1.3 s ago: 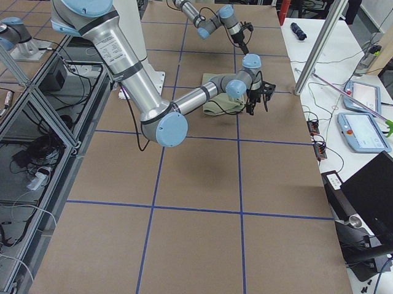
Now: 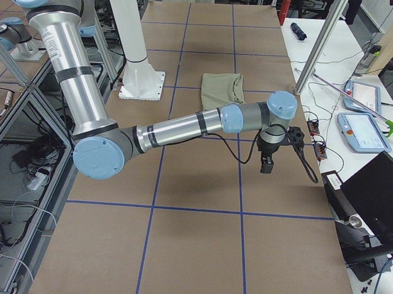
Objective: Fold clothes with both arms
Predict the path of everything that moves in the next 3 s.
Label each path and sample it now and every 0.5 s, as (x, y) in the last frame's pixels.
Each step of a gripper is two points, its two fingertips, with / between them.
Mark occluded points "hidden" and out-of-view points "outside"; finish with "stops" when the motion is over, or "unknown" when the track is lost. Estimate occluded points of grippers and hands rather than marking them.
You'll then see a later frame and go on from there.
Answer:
robot's right gripper: (261, 151)/(263, 171) (257, 153)/(260, 173) (251, 154)/(254, 174) (250, 151)/(253, 170) (251, 140)/(256, 159) (251, 135)/(256, 154) (247, 141)/(251, 160)

